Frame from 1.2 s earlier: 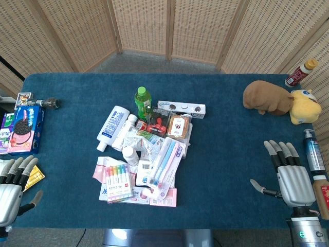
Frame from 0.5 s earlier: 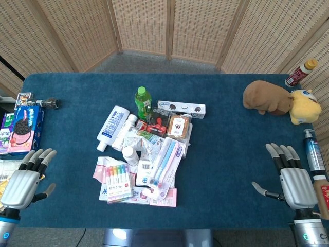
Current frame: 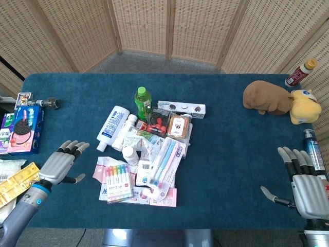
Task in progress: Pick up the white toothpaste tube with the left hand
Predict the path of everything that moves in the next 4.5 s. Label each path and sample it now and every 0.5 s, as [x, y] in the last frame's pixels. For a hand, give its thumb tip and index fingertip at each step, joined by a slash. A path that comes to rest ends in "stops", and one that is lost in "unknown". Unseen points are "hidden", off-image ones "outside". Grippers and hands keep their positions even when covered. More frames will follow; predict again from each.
white toothpaste tube: [113, 127] [113, 127] [112, 126] [108, 122] [108, 122] [108, 122] [108, 122] [107, 118] [101, 114] [68, 116]
left robot hand: [84, 175]/[88, 144] [98, 174]/[104, 146] [97, 170]/[101, 143] [84, 156]/[84, 129] [83, 143]/[79, 114] [97, 136]/[93, 110] [106, 134]/[102, 110] [105, 128]/[104, 109] [98, 122]/[98, 106] [68, 126]/[66, 104]
right robot hand: [261, 187]/[279, 148] [266, 188]/[286, 150] [268, 191]/[289, 151] [269, 194]/[290, 155] [267, 196]/[287, 156] [270, 197]/[291, 157] [275, 199]/[298, 159] [282, 202]/[307, 162] [279, 200]/[302, 160] [266, 195]/[285, 156]

